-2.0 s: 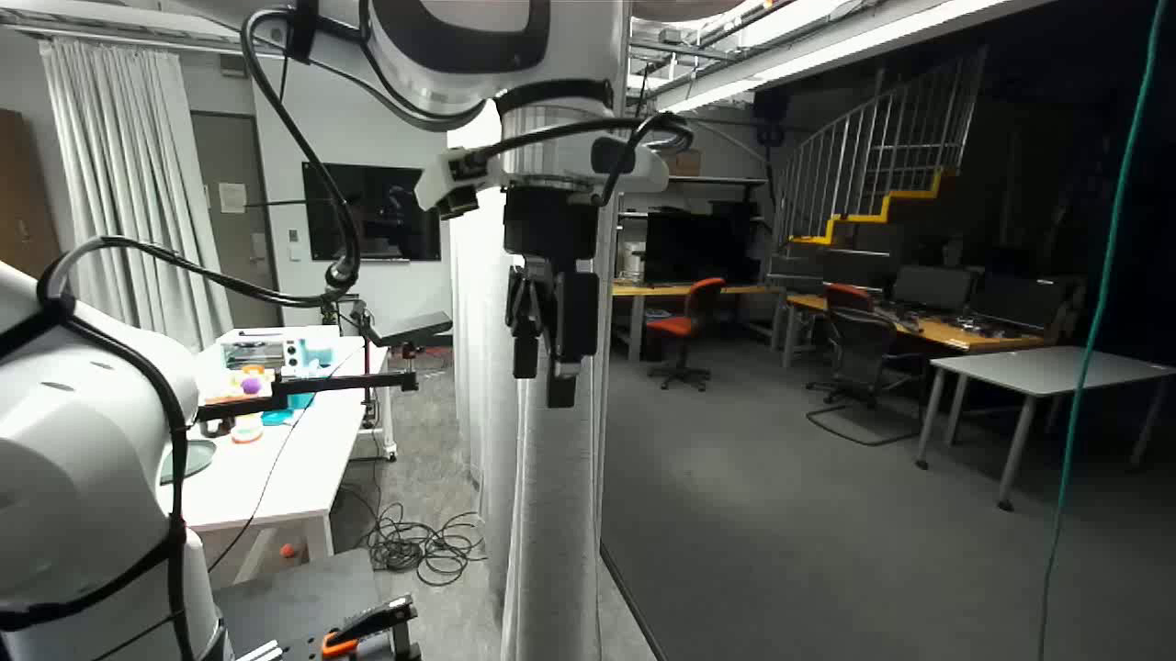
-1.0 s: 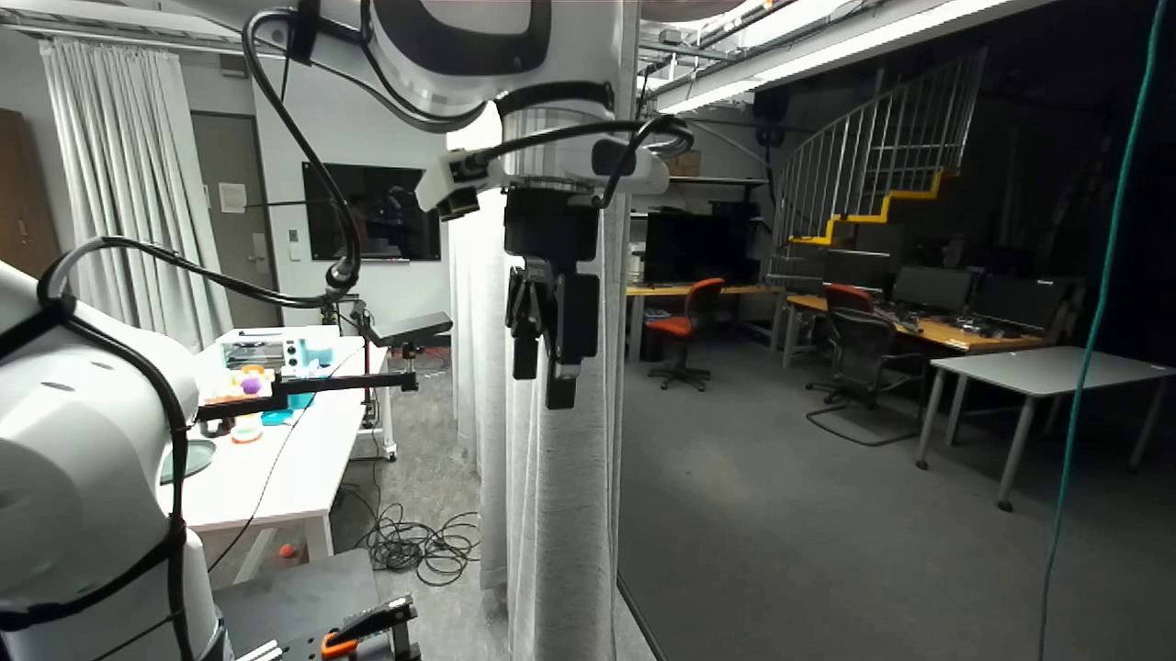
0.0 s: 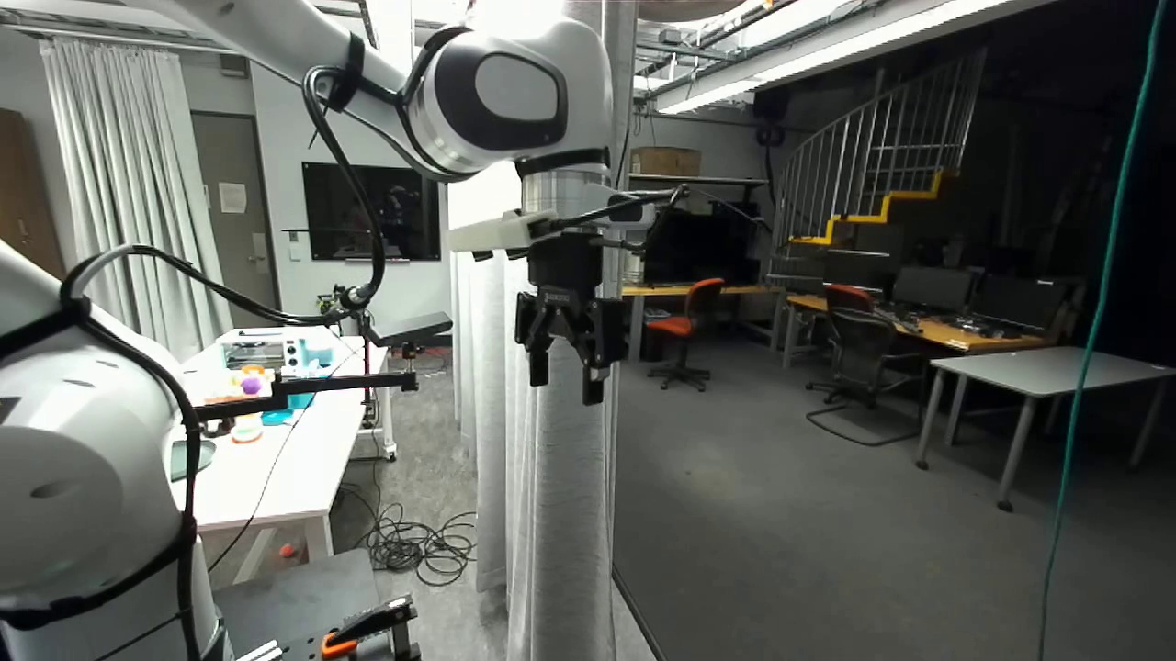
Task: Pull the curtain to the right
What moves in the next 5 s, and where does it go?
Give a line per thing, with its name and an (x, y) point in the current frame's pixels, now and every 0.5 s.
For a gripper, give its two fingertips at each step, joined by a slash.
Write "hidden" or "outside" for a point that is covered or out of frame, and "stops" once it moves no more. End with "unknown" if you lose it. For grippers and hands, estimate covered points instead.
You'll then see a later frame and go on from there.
light gray curtain: (542, 312) (541, 312) (540, 312) (540, 312) (543, 312) (546, 313) (554, 315) (569, 318) (590, 322) stops
gripper: (592, 402)/(543, 386) (632, 359)/(583, 347) (644, 327)/(599, 317) (616, 324)/(572, 317) (619, 290)/(574, 285) (625, 254)/(581, 253) (661, 251)/(625, 253) (686, 259)/(673, 260) (718, 257)/(717, 257) (737, 257)/(736, 257) (737, 257)/(736, 257)

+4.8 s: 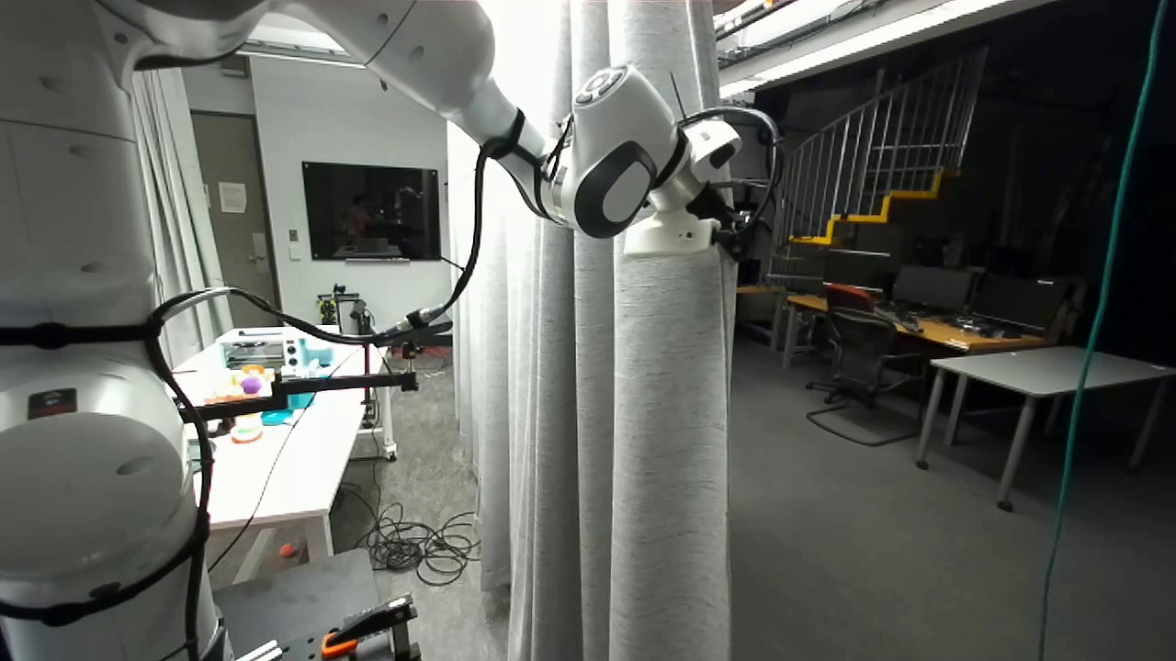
light gray curtain: (599, 323) (599, 323) (599, 323) (599, 323) (599, 323) (599, 323) (600, 323) (601, 323) (607, 323) (613, 323) (654, 319)
gripper: (738, 257)/(736, 257) (737, 257)/(736, 257) (737, 257)/(736, 257) (737, 257)/(736, 257) (737, 257)/(736, 257) (737, 257)/(736, 257) (737, 257)/(736, 257) (736, 256)/(734, 256) (761, 253)/(760, 253) (757, 261)/(756, 261) (864, 286)/(862, 285)

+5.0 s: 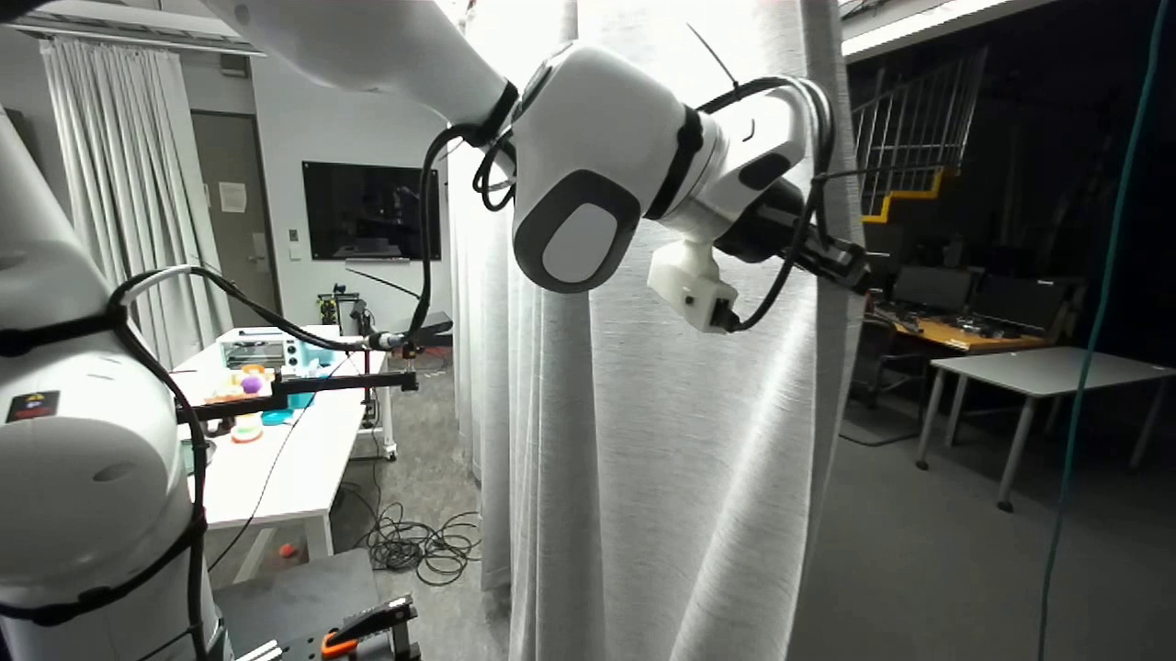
light gray curtain: (654, 319) (784, 322) (823, 327) (770, 322) (744, 315) (739, 315) (741, 317) (739, 318) (736, 318) (732, 318) (707, 317)
gripper: (864, 286)/(862, 285) (1131, 369)/(1127, 367) outside (1043, 404)/(1040, 402) (957, 368)/(955, 366) (1004, 379)/(1002, 378) (993, 372)/(991, 370) (990, 371)/(988, 369) (990, 371)/(988, 369) (999, 365)/(988, 356) (979, 395)/(924, 348)

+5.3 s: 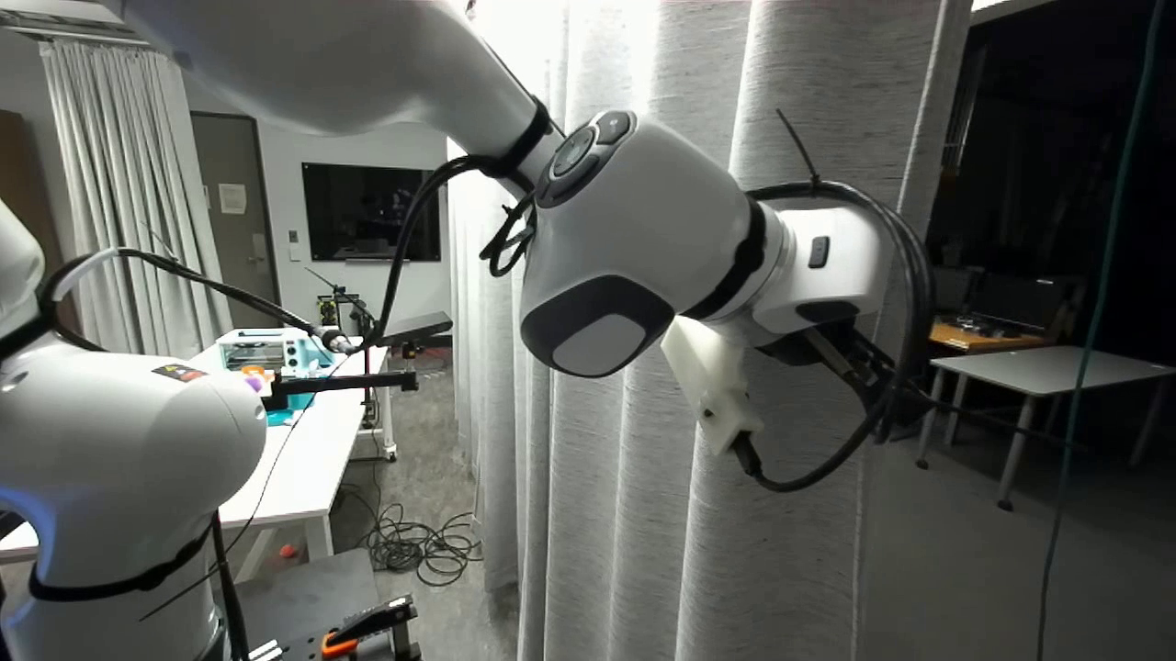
light gray curtain: (691, 316) (652, 316) (638, 316) (649, 316) (658, 314) (629, 312) (608, 310) (623, 310) (638, 310) (664, 311) (711, 314)
gripper: (919, 407)/(854, 349) (816, 383)/(759, 342) (794, 361)/(734, 333) (821, 350)/(753, 327) (817, 305)/(745, 293) (735, 288)/(679, 279) (629, 280)/(587, 280) (597, 287)/(559, 291) (604, 290)/(567, 292) (624, 294)/(590, 290) (631, 267)/(596, 256)

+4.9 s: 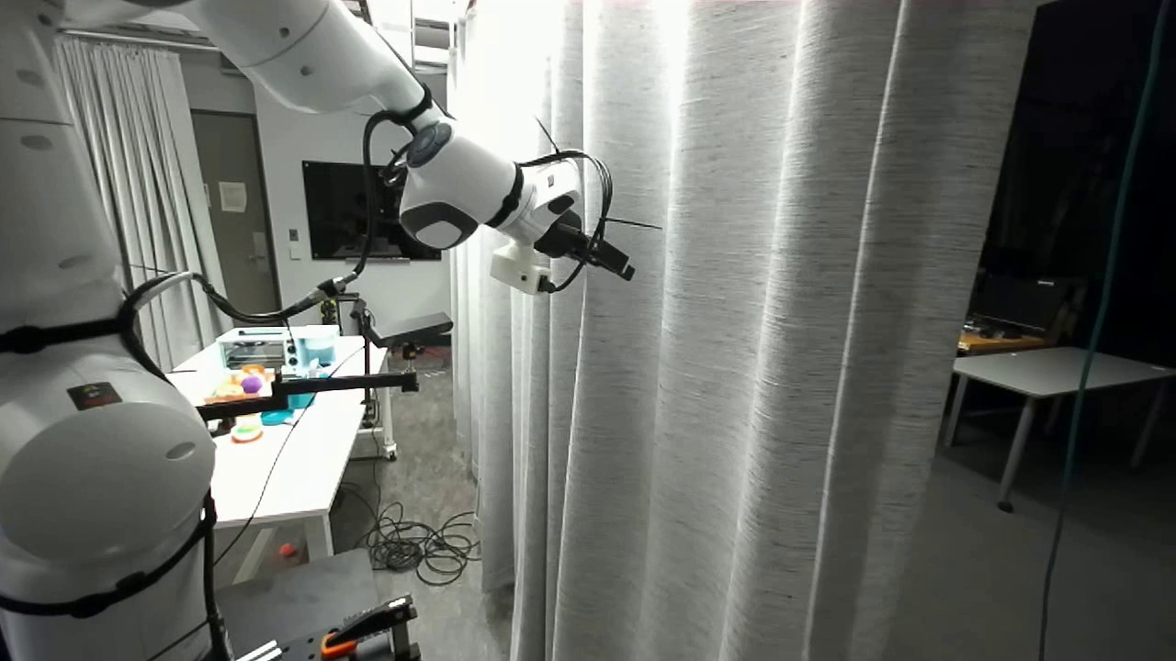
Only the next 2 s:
light gray curtain: (713, 312) (704, 317) (667, 316) (684, 318) (711, 319)
gripper: (629, 273)/(595, 263) (663, 266)/(627, 245) (732, 323)/(692, 283) stops

